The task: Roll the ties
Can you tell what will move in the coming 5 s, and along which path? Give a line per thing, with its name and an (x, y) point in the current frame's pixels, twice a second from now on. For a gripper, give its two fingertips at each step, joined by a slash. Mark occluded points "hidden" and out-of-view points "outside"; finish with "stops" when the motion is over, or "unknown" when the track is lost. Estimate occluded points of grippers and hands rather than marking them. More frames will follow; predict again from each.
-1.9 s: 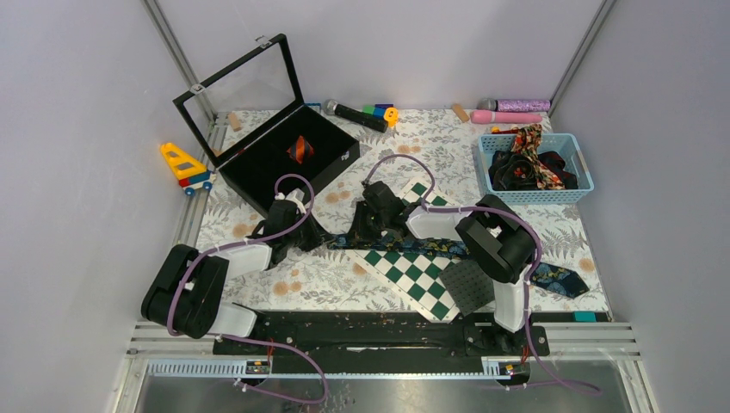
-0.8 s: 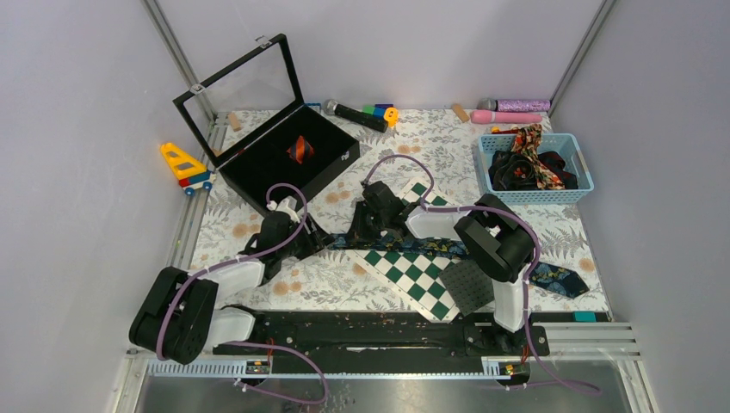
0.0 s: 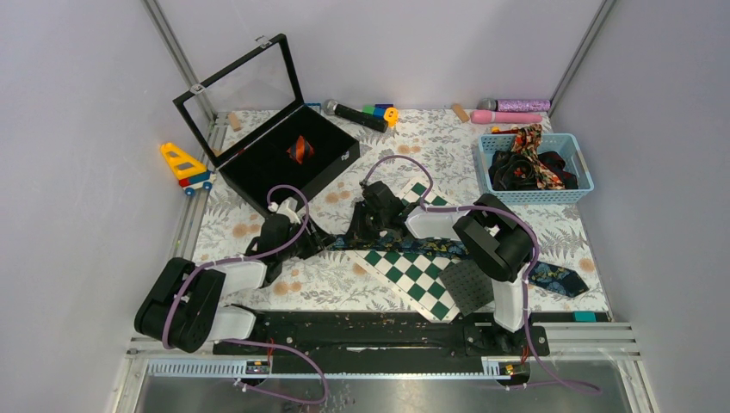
robot's right gripper: (345, 239)/(346, 239) (343, 239)/(343, 239) (342, 240)/(343, 240) (342, 240)/(343, 240) (342, 240)/(343, 240) (340, 237)/(345, 237) (354, 220)/(360, 221) (355, 229)/(360, 230) (346, 224)/(348, 224) (339, 235)/(341, 235) (340, 240)/(341, 240)

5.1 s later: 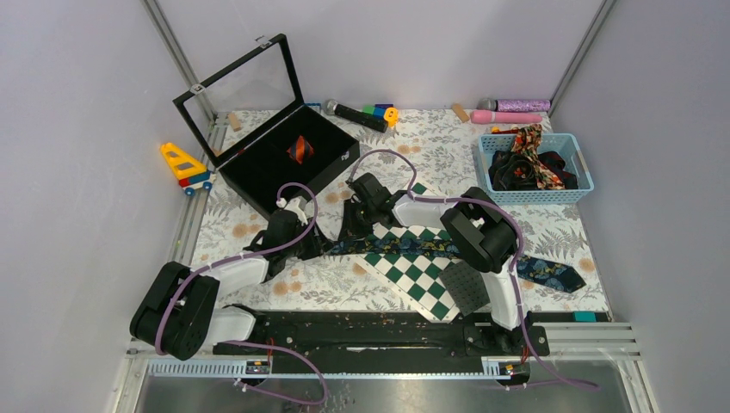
robot's left gripper: (326, 247)/(333, 245) (327, 246)/(331, 245) (327, 246)/(331, 245) (326, 246)/(331, 245) (325, 247)/(331, 245) (325, 247)/(332, 245) (327, 246)/(330, 245) (326, 239)/(329, 238) (327, 236)/(330, 236) (325, 234)/(328, 234) (319, 231)/(323, 231)
robot's right gripper: (340, 240)/(341, 240) (342, 239)/(344, 239) (342, 236)/(344, 236) (342, 239)/(343, 239) (339, 240)/(341, 240) (339, 241)/(341, 241) (339, 241)/(341, 241) (350, 227)/(353, 227) (359, 222)/(362, 222) (371, 216)/(374, 216) (382, 208)/(385, 208)

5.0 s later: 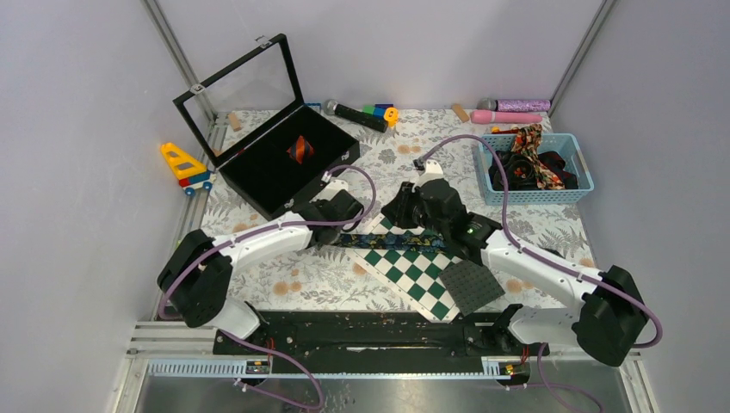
robot's left gripper: (319, 230)/(322, 231) (313, 231)/(317, 232) (315, 233)/(318, 234) (319, 235)/(321, 236) (320, 238)/(323, 239) (322, 239)/(324, 241) (327, 239)/(329, 241) (328, 241)/(331, 243) (328, 242)/(333, 246) stops
robot's right gripper: (383, 209)/(386, 209) (406, 203)/(410, 203) (425, 197)/(430, 197) (426, 199)/(432, 199) (426, 200)/(432, 200) (426, 200)/(432, 200) (426, 200)/(432, 200) (425, 200)/(433, 200) stops

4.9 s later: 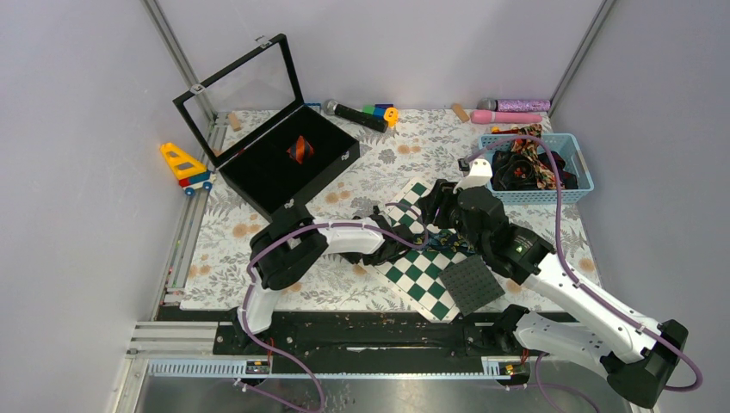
robot's left gripper: (328, 241)/(335, 248) (331, 241)/(340, 248) (332, 240)/(342, 249) (333, 239)/(344, 248) (336, 236)/(347, 245) (338, 233)/(350, 242) (345, 207)/(358, 212) (299, 206)/(311, 203) (303, 224)/(311, 221) (307, 229)/(315, 225) (309, 231)/(319, 228)
robot's right gripper: (420, 200)/(438, 200) (421, 200)/(439, 200) (425, 194)/(443, 194) (424, 195)/(443, 195) (424, 195)/(443, 195) (427, 192)/(446, 193) (471, 142)/(482, 147) (377, 210)/(385, 213) (337, 237)/(339, 237) stops

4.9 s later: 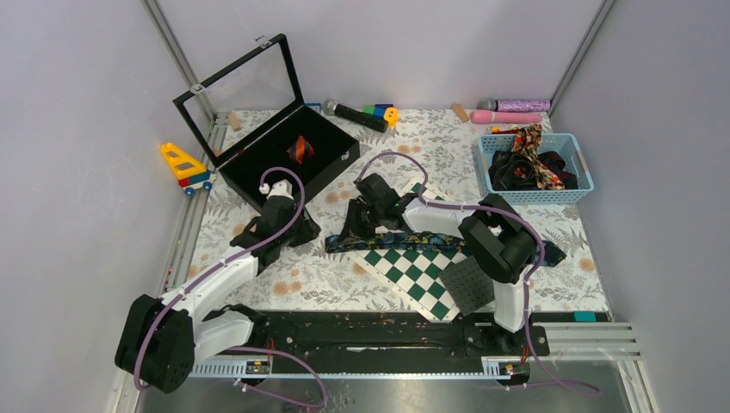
robot's left gripper: (309, 231)/(319, 228) (311, 234)/(323, 229) (317, 239)/(329, 236) (321, 244)/(334, 240) (326, 244)/(339, 240) (330, 243)/(343, 240) (333, 243)/(342, 241) (334, 243)/(340, 241) (329, 235)/(335, 234) (321, 233)/(328, 232) (324, 230)/(331, 230)
robot's right gripper: (339, 241)/(340, 242) (344, 245)/(345, 246) (344, 246)/(345, 246) (344, 246)/(346, 246) (345, 246)/(346, 246) (347, 245)/(348, 245) (348, 246)/(349, 246) (346, 243)/(347, 243) (360, 211)/(361, 212) (376, 215)/(378, 215) (388, 209)/(390, 209)

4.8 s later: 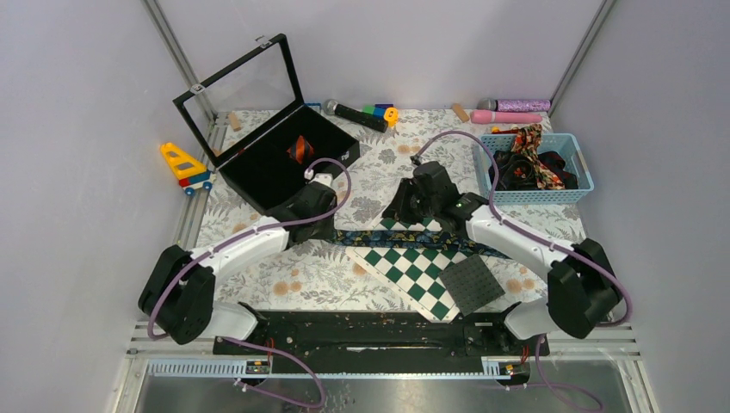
robot's left gripper: (324, 230)/(331, 230) (325, 229)/(332, 231) (328, 228)/(335, 231) (333, 231)/(339, 235) (335, 232)/(344, 238) (337, 231)/(349, 239) (340, 232)/(352, 240) (342, 233)/(354, 241) (342, 233)/(355, 241) (345, 229)/(360, 237) (342, 224)/(358, 231)
robot's right gripper: (384, 214)/(385, 214) (401, 206)/(402, 206) (431, 188)/(433, 188) (439, 192)/(441, 193) (438, 194)/(440, 194) (437, 194)/(439, 195) (437, 195)/(439, 195) (437, 195)/(439, 195) (436, 195)/(439, 195) (438, 190)/(445, 191) (462, 175)/(471, 178)

